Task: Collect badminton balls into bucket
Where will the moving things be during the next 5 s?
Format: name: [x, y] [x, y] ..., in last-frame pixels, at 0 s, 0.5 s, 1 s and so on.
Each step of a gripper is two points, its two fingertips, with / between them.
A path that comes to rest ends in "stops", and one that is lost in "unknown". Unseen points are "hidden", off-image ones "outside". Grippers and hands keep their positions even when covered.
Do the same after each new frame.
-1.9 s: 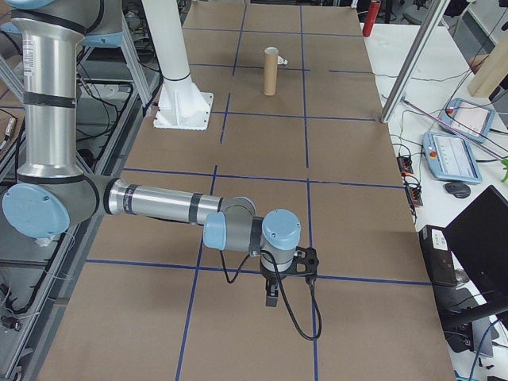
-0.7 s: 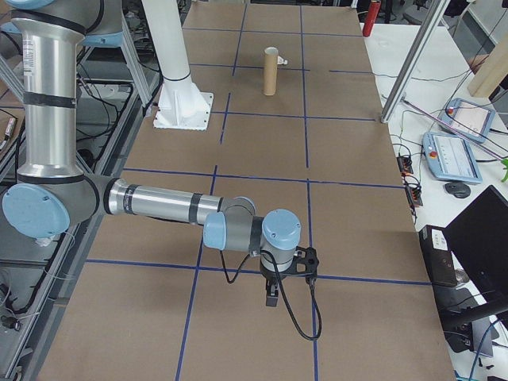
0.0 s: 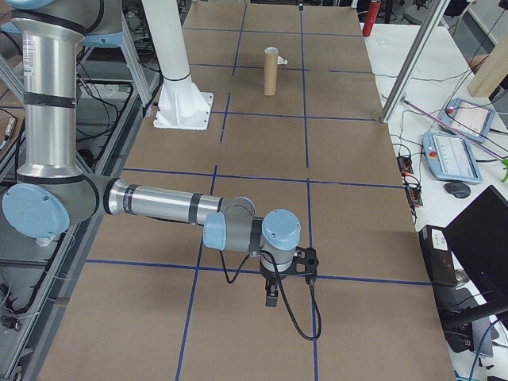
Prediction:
white shuttlecock: [281, 60] [281, 60] [281, 60] [281, 60] [281, 60] [281, 60] [281, 60] [281, 60] [281, 58] [281, 55] [280, 44]
right gripper: [301, 10]/[301, 5] [288, 26]/[293, 22] [275, 42]/[285, 40] [267, 52]/[281, 51] [267, 53]/[283, 52] [268, 55]/[284, 54] [273, 58]/[284, 56] [278, 59]/[283, 57] [279, 57]/[283, 55] [279, 53]/[283, 52] [280, 42]/[283, 41]

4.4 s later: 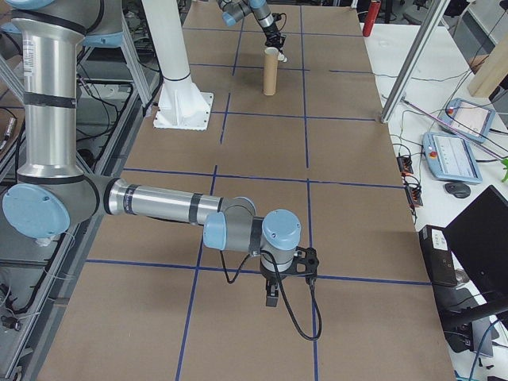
white shuttlecock: [281, 56] [280, 46] [280, 35] [279, 27] [276, 31] [273, 35] [271, 38] [270, 41] [269, 44] [270, 48] [271, 52]
right gripper: [279, 55]/[283, 53] [279, 44]/[283, 42] [280, 33]/[283, 31] [281, 24]/[283, 23] [279, 29]/[280, 27] [277, 34]/[277, 31] [275, 38]/[275, 35] [274, 40]/[273, 37] [272, 42]/[271, 39] [275, 43]/[271, 35] [282, 39]/[276, 29]

